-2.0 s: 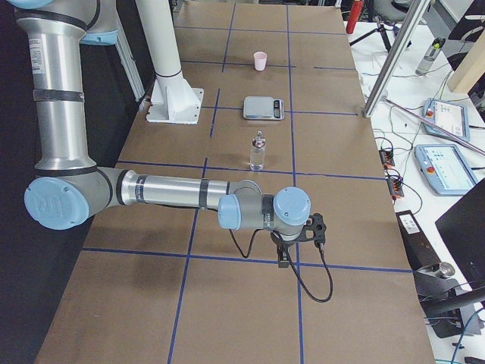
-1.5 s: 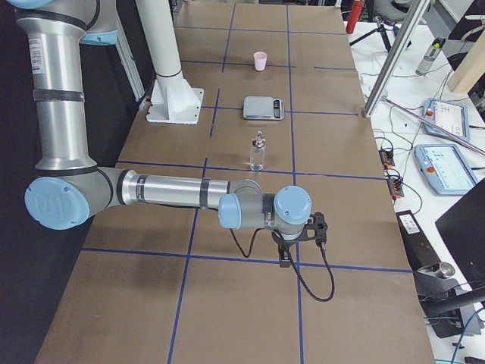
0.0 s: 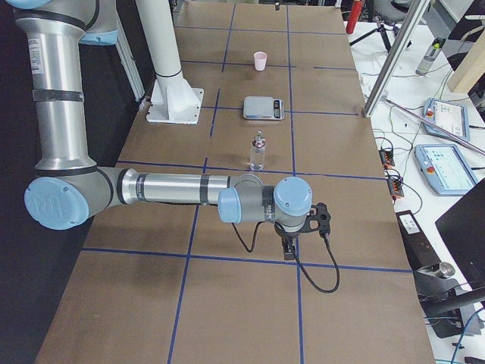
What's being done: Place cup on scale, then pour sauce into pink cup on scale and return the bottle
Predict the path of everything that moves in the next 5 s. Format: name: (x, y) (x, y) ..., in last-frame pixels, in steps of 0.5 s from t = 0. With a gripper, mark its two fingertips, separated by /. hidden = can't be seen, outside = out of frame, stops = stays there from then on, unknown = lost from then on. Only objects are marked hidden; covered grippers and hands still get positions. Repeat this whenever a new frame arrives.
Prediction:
pink cup: (260, 61) (260, 61) (260, 61) (260, 61) (260, 61) (260, 60) (259, 59) (260, 67) (262, 75) (263, 84) (262, 90)
robot's left gripper: (279, 7)/(278, 11) (273, 22)/(275, 28) (265, 40)/(269, 47) (261, 46)/(264, 53) (257, 51)/(260, 58) (257, 54)/(259, 59) (258, 56)/(258, 56) (261, 49)/(261, 49) (265, 58)/(266, 58) (260, 79)/(260, 79) (259, 90)/(259, 91)
robot's right gripper: (285, 224)/(287, 252) (286, 224)/(288, 251) (288, 225)/(292, 253) (290, 223)/(294, 250) (291, 222)/(295, 249) (291, 221)/(295, 249) (291, 221)/(295, 249) (290, 220)/(294, 248) (290, 220)/(295, 247) (291, 217)/(295, 244) (291, 215)/(295, 243)

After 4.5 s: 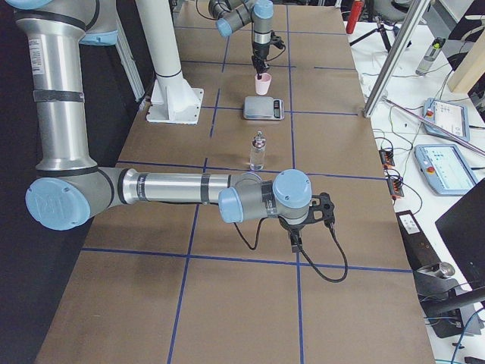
pink cup: (263, 84) (262, 91) (261, 97) stops
robot's left gripper: (260, 79)/(260, 80) (259, 90)/(259, 91) (258, 92)/(259, 92) (256, 88)/(262, 93) (256, 71)/(264, 79) (259, 51)/(265, 57) (264, 32)/(268, 38) (274, 18)/(276, 25) (282, 5)/(281, 14) outside/(283, 1) outside
robot's right gripper: (291, 217)/(295, 244) (291, 215)/(295, 243) (291, 214)/(296, 242) (292, 212)/(297, 240) (288, 188)/(292, 215) (265, 133)/(263, 155) (259, 101)/(255, 120) (243, 107)/(240, 123) (232, 125)/(230, 140) (238, 142)/(237, 158) (243, 144)/(242, 160)

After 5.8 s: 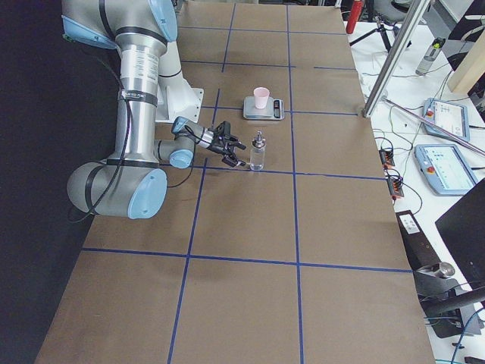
clear glass sauce bottle with metal spout: (258, 153) (258, 153) (258, 153) (258, 152) (259, 150) (260, 148) (265, 139) (272, 128) (278, 118) (275, 113) (271, 108)
robot's right gripper: (245, 150)/(245, 165) (248, 152)/(248, 166) (254, 146)/(254, 160) (259, 146)/(259, 161) (261, 147)/(261, 161) (263, 146)/(264, 157) (270, 131)/(271, 142) (279, 119)/(282, 130) (282, 117)/(286, 124) (283, 114)/(288, 116) (277, 111)/(282, 112)

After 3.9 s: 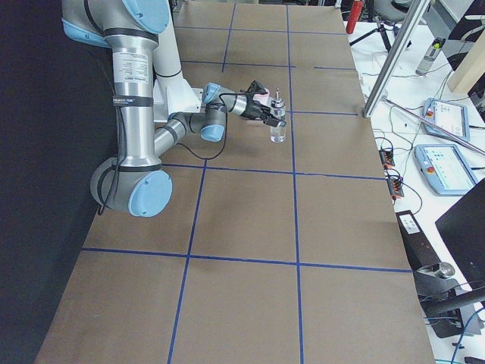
clear glass sauce bottle with metal spout: (278, 119) (275, 114) (272, 109) (269, 104) (271, 100) (273, 97) stops
robot's right gripper: (281, 118)/(286, 125) (283, 114)/(289, 117) (278, 111)/(283, 112) (273, 106)/(277, 105) (273, 105)/(277, 101) (276, 100)/(279, 93) (279, 105)/(281, 96) (280, 105)/(282, 94) stops

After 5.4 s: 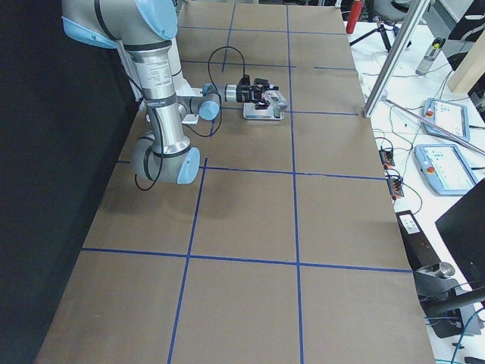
clear glass sauce bottle with metal spout: (274, 99) (274, 99) (273, 99) (273, 98) (272, 96) (273, 93) (278, 104) (285, 119) (286, 134) (285, 150) (283, 152)
robot's right gripper: (279, 102)/(279, 90) (277, 102)/(278, 90) (277, 101)/(278, 90) (276, 101)/(278, 91) (276, 98)/(278, 92) (276, 92)/(278, 91) (281, 97)/(283, 101) (290, 113)/(291, 123) (291, 130)/(290, 141) (290, 148)/(288, 159) (287, 152)/(286, 163)

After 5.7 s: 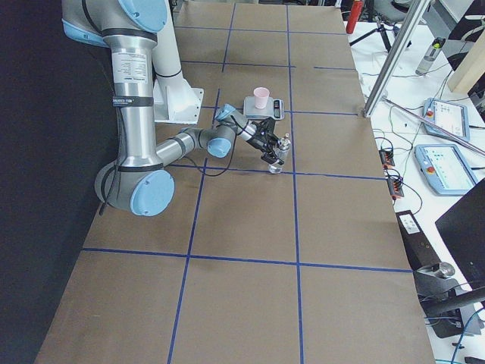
robot's right gripper: (285, 153)/(283, 164) (284, 154)/(283, 164) (284, 154)/(282, 165) (283, 155)/(282, 165) (283, 155)/(281, 166) (283, 155)/(281, 167) (280, 152)/(278, 167) (268, 155)/(265, 170) (248, 149)/(244, 163) (234, 138)/(231, 152) (229, 125)/(226, 139)

